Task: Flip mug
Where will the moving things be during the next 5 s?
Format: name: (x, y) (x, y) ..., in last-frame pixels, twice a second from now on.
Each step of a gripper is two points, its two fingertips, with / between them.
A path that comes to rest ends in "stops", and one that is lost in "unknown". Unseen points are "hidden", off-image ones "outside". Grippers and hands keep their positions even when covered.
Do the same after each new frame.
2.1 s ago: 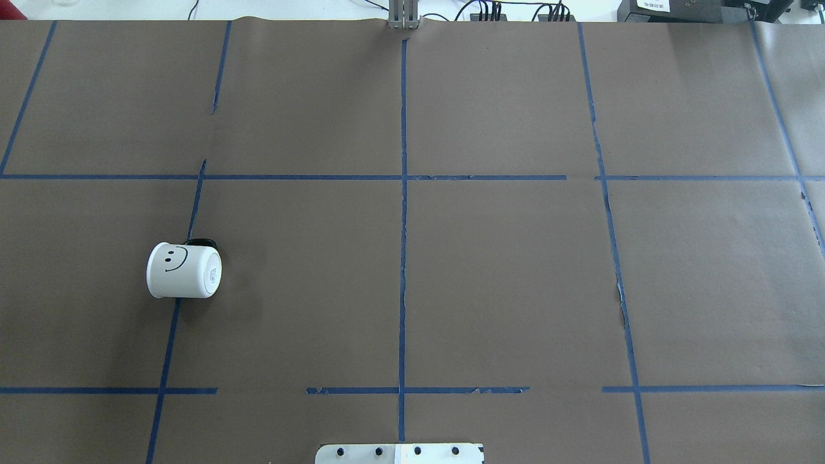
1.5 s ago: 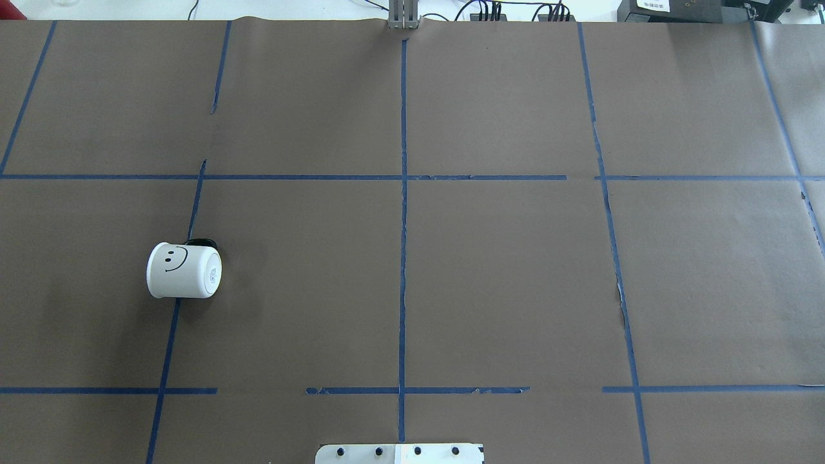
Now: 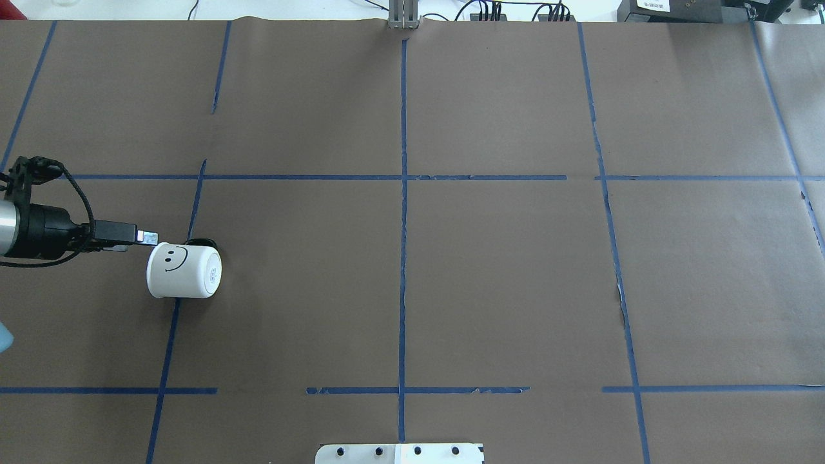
white smiley mug with black handle: (184, 269) (185, 269) (188, 268) (196, 272) (212, 277) (235, 271) (277, 260) (336, 240) (380, 236) (392, 262) (402, 271)
robot's left gripper: (125, 244)/(155, 240) (158, 242)/(181, 234) (180, 249)/(200, 240) (195, 269)/(210, 262) (222, 277)/(224, 276) (240, 272)/(242, 271) (302, 251)/(304, 250) (377, 225)/(380, 223) (404, 234)/(407, 233) (414, 271)/(418, 271) (424, 281)/(437, 280)

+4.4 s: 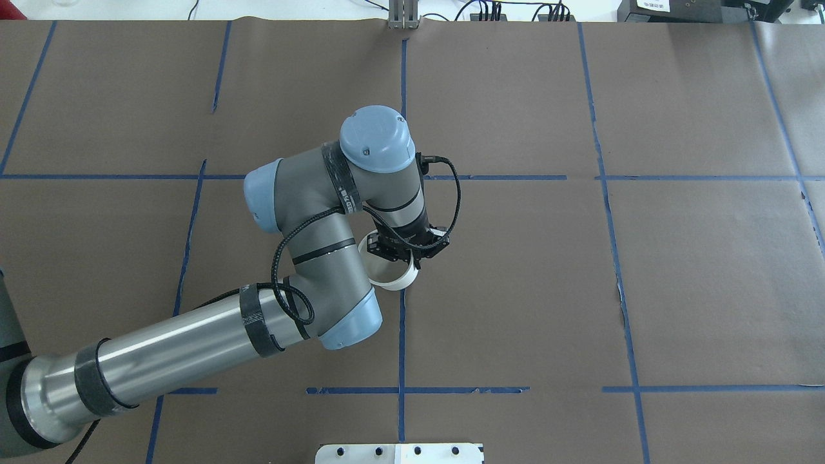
white smiley mug with black handle: (389, 260) (400, 269) (407, 275) stops
robot's left gripper: (411, 264)/(414, 263) (426, 282)/(430, 281) (402, 260)/(449, 255) (306, 229)/(359, 227) (149, 185)/(200, 195) outside outside outside stops

